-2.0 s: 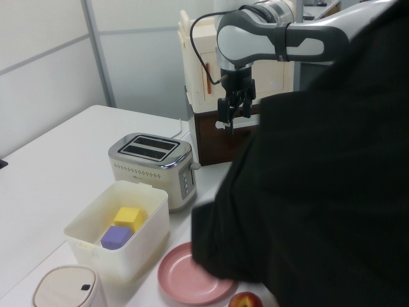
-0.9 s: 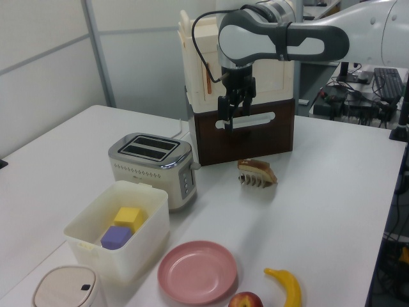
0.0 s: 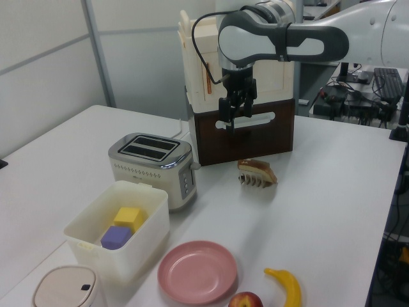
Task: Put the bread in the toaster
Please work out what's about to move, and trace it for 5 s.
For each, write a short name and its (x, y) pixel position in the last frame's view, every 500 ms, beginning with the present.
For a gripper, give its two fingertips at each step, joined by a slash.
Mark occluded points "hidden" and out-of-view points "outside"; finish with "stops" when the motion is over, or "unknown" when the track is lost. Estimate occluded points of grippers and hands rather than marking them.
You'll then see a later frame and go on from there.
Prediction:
slice of bread: (257, 172) (257, 172) (257, 172) (257, 172) (257, 172) (257, 172) (257, 172) (256, 169) (255, 159) (243, 139) (215, 125)
gripper: (248, 117)/(231, 132) (256, 114)/(240, 131) (261, 125)/(245, 142) (263, 136)/(248, 153) (259, 144)/(245, 161) (257, 154)/(245, 169) (252, 164)/(250, 166) (252, 160)/(251, 162) (252, 148)/(251, 149) (246, 128)/(245, 130) (216, 117)/(215, 118)

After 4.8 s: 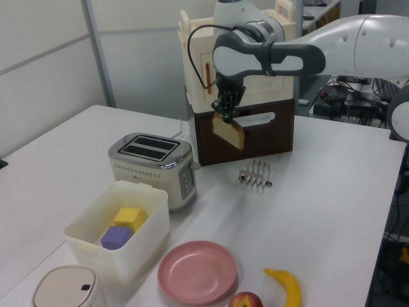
slice of bread: (228, 130) (193, 117) (168, 108) (156, 117) (158, 131) (160, 133) (153, 139) (150, 142) stops
gripper: (230, 121)/(228, 122) (197, 107)/(195, 108) (171, 98)/(169, 98) (161, 109)/(159, 109) (165, 125)/(163, 125) (167, 130)/(165, 130) (174, 125)/(163, 127) (177, 121)/(163, 123) (199, 109)/(180, 116) (227, 115)/(212, 127) (241, 112)/(227, 124)

